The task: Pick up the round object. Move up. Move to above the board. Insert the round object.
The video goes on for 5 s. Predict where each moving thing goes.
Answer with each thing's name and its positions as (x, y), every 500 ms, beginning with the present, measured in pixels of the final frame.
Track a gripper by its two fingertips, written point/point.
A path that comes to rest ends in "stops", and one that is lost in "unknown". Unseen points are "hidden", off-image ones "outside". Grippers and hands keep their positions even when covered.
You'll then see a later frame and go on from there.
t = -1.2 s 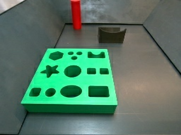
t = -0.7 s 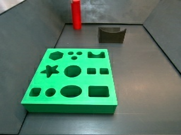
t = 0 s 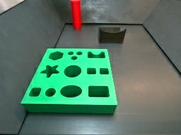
red cylinder: (76, 14) (76, 14) (76, 15) (75, 15) (75, 11) (76, 7) (76, 3) (76, 0) hidden hidden hidden
gripper: outside (82, 4)/(67, 3) (83, 9)/(68, 9) (79, 9)/(72, 9) (80, 8)/(73, 8) (80, 4)/(73, 4) outside outside outside outside outside

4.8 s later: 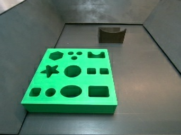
red cylinder: hidden hidden (83, 0) (80, 4) (74, 11) (71, 25) (64, 44) (68, 48) (68, 50) (69, 56) (70, 60)
gripper: outside outside outside outside outside (80, 17)/(64, 16) (72, 35)/(57, 34) (75, 40)/(61, 39) (77, 42)/(63, 41) (77, 49)/(63, 48) (78, 57)/(65, 55)

